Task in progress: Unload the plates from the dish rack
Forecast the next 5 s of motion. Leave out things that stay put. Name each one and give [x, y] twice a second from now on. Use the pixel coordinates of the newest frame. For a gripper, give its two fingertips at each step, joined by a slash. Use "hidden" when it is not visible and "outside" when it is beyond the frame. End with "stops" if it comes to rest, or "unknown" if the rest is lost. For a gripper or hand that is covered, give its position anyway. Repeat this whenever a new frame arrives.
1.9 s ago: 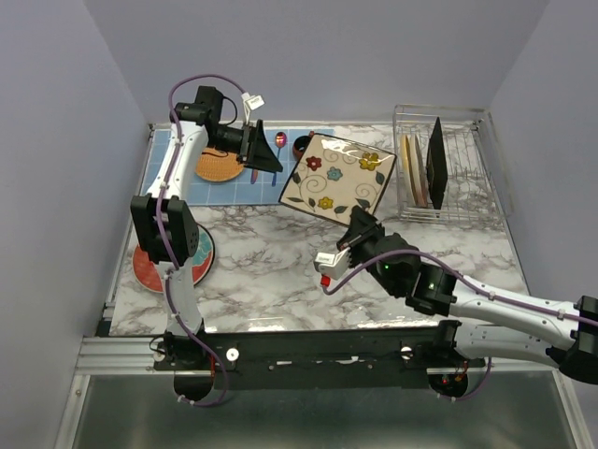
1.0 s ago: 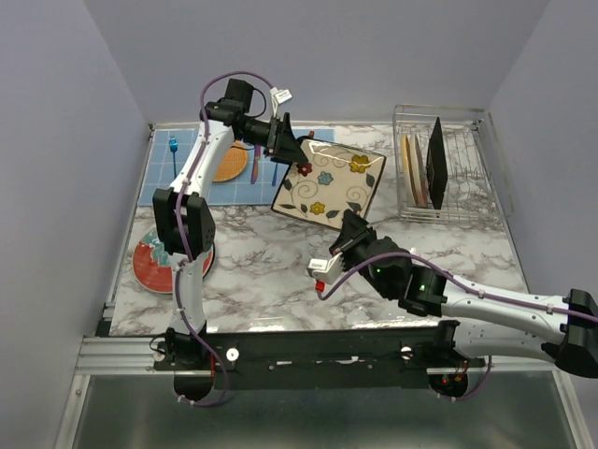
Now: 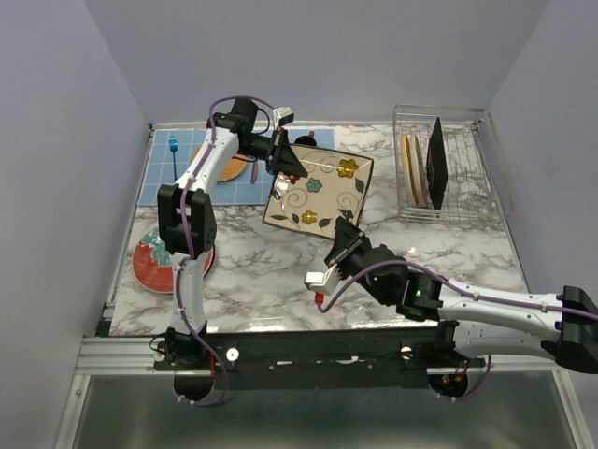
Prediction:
square floral plate: [319, 192] [317, 198] [313, 208] [288, 217] [277, 228] [275, 240] [277, 247] [277, 250] stops
robot's left gripper: [308, 176]/[308, 176] [305, 183]/[306, 182] [300, 191]/[301, 190] [277, 199]/[277, 199] [266, 211]/[266, 211] [266, 223]/[267, 223] [268, 229]/[269, 229] [269, 234]/[269, 234] [268, 236]/[269, 235] [265, 235]/[269, 233] [260, 232]/[265, 231]
robot's right gripper: [338, 219]/[338, 217] [337, 227]/[336, 223] [342, 233]/[338, 223] [352, 228]/[351, 218] [352, 227]/[352, 217] [353, 229]/[351, 220] [352, 229]/[350, 221] stops

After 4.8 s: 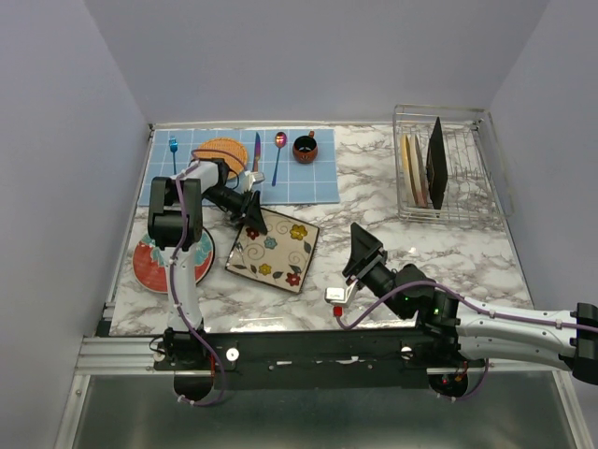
robot's left gripper: [262, 234]/[267, 232] [258, 231]/[263, 230] [256, 232]/[262, 231] [253, 233]/[259, 232] [249, 232]/[258, 232] [245, 229]/[257, 230] [240, 226]/[255, 228] [237, 216]/[252, 220] [250, 217]/[264, 224] [259, 206]/[274, 215] [262, 199]/[276, 209]
robot's right gripper: [352, 232]/[350, 225] [352, 232]/[351, 225] [352, 234]/[351, 227] [353, 234]/[351, 227] [353, 234]/[351, 227] [353, 234]/[351, 227] [353, 234]/[351, 227] [349, 211]/[351, 200] [361, 184]/[370, 167] [403, 163]/[418, 151] [417, 169]/[432, 162]

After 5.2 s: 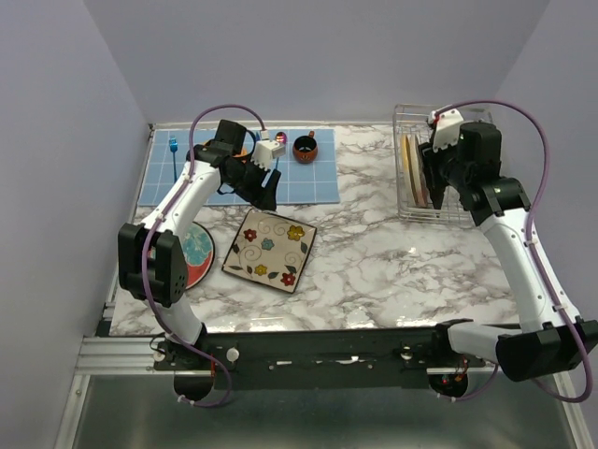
square green plate with dark rim: [436, 164] [436, 164] [436, 164] [435, 164] [434, 163] [434, 162] [435, 165] [437, 167] [439, 169] [442, 162] [439, 144]
robot's left gripper: [262, 198]/[276, 208] [262, 198]/[276, 208] [263, 199]/[276, 209] [263, 203]/[276, 213] [262, 207]/[276, 217] [263, 208]/[276, 218] [263, 209]/[277, 219] [265, 212]/[278, 222] stops
robot's right gripper: [424, 169]/[439, 163] [434, 167]/[451, 162] [433, 169]/[449, 164] [432, 173]/[446, 168] [432, 174]/[434, 174] [435, 174]/[435, 174] [435, 175]/[435, 175] [434, 179]/[434, 179] [438, 181]/[438, 181] [442, 171]/[442, 171] [451, 153]/[451, 153]

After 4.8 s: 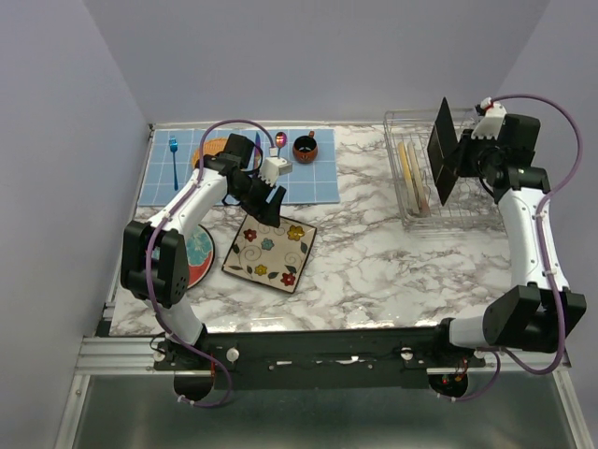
square green plate with dark rim: [444, 152] [431, 134] [409, 132] [389, 153] [369, 174] [347, 180] [326, 192] [318, 193] [314, 198] stops
robot's left gripper: [267, 215]/[280, 225] [269, 215]/[281, 225] [286, 200]/[295, 208] [275, 186]/[279, 186] [277, 179]/[280, 181] [280, 168]/[283, 166] [295, 167]/[299, 164] [301, 177]/[304, 175] [297, 184]/[297, 184] stops
robot's right gripper: [446, 161]/[446, 161] [463, 132]/[463, 132] [431, 152]/[431, 152] [406, 178]/[406, 178] [379, 206]/[379, 206] [362, 208]/[362, 208] [341, 219]/[341, 219] [337, 218]/[337, 218] [335, 221]/[335, 221] [332, 220]/[332, 220] [335, 225]/[333, 220]

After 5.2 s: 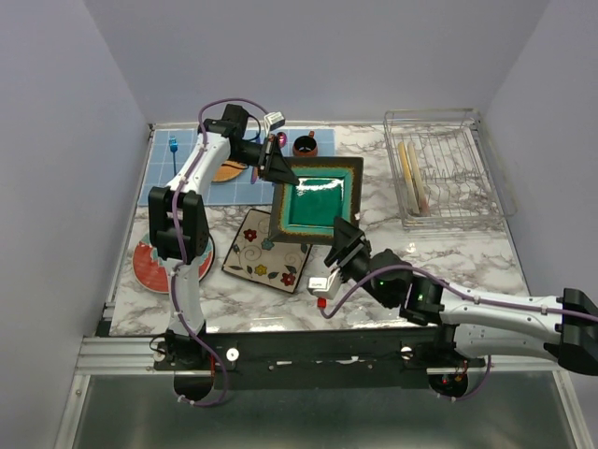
square green plate with dark rim: [317, 200] [301, 206] [284, 212] [275, 218] [270, 230] [267, 234] [267, 242] [268, 246] stops
robot's left gripper: [298, 181]/[298, 181] [284, 175]/[284, 175] [262, 187]/[262, 187] [261, 198]/[261, 198] [258, 209]/[258, 209] [255, 212]/[255, 212] [253, 220]/[253, 220] [257, 229]/[257, 229] stops
robot's right gripper: [338, 227]/[334, 217] [347, 233]/[344, 223] [352, 231]/[352, 220] [353, 236]/[352, 225] [354, 238]/[353, 228] [356, 240]/[354, 230] [357, 241]/[355, 231] stops

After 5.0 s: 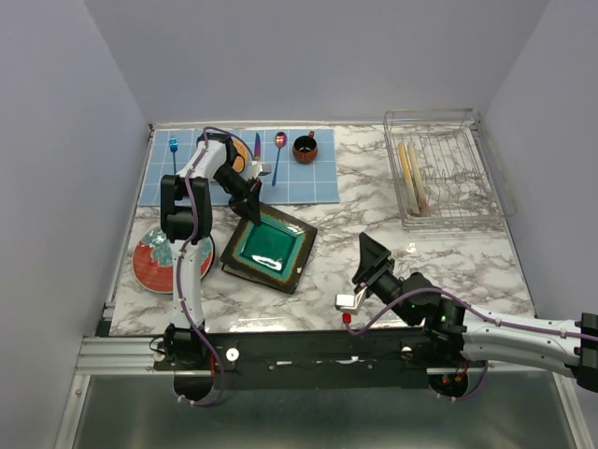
robot's left gripper: [258, 225]/[260, 225] [255, 226]/[259, 226] [253, 226]/[259, 226] [252, 221]/[260, 222] [250, 221]/[258, 224] [248, 223]/[254, 226] [249, 226]/[253, 227] [250, 227]/[253, 227] [248, 228]/[251, 229] stops

